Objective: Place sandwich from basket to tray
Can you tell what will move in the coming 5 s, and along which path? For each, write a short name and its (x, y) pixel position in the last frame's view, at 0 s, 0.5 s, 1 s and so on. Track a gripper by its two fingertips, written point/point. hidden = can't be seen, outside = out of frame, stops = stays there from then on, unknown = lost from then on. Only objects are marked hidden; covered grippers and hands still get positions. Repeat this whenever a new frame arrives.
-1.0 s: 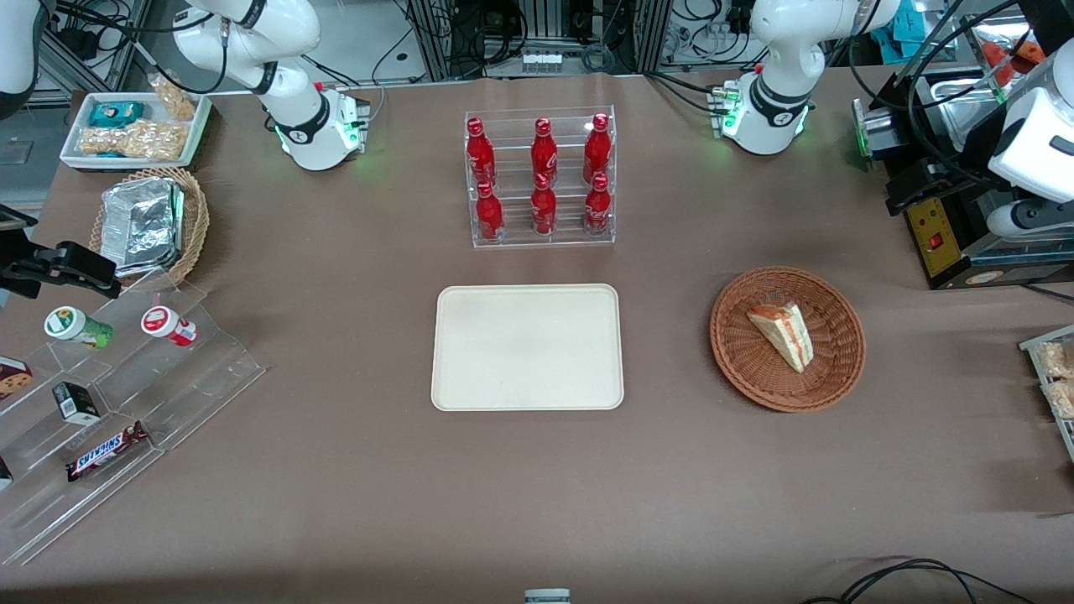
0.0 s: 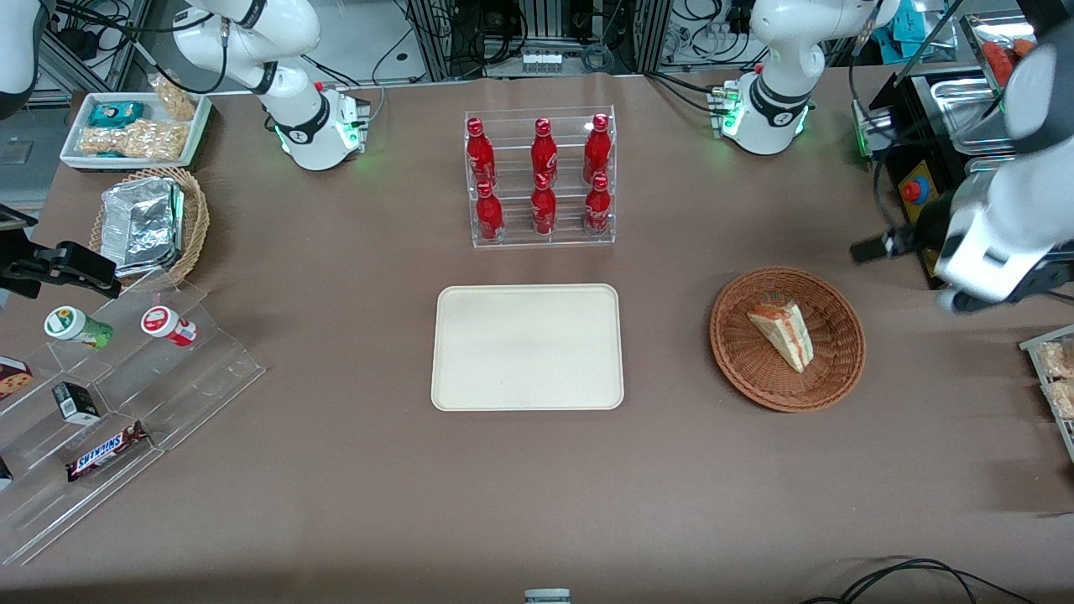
wrapped triangular sandwich: (784, 334) (784, 334) (784, 334) (784, 334) (784, 334) (784, 334) (784, 334) (787, 332) (728, 312) hidden hidden
gripper: (857, 253)/(916, 235) (791, 325)/(833, 298) (769, 343)/(802, 313) (760, 344)/(792, 315) (765, 349)/(796, 319) (788, 344)/(822, 313) (771, 341)/(804, 313) (785, 335)/(798, 324) (722, 314)/(732, 309) (588, 298)/(596, 297) (534, 307)/(541, 307)

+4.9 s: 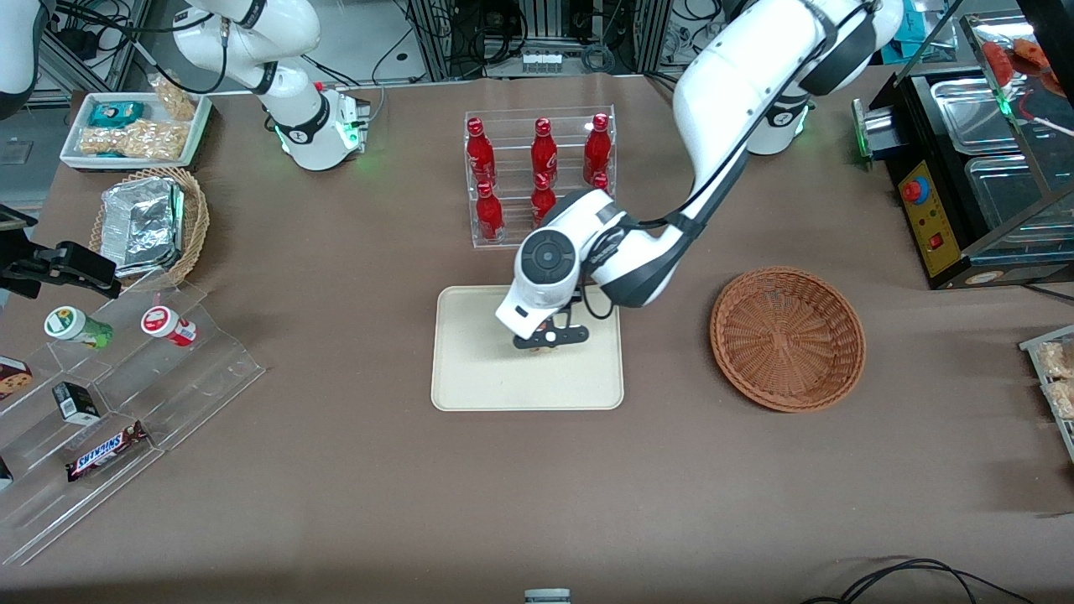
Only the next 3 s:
gripper: (539, 308)/(546, 307) (532, 316)/(549, 314) (517, 321)/(560, 313) (595, 282)/(647, 268) (777, 250)/(836, 231) (839, 245)/(897, 226) (888, 234)/(954, 223)

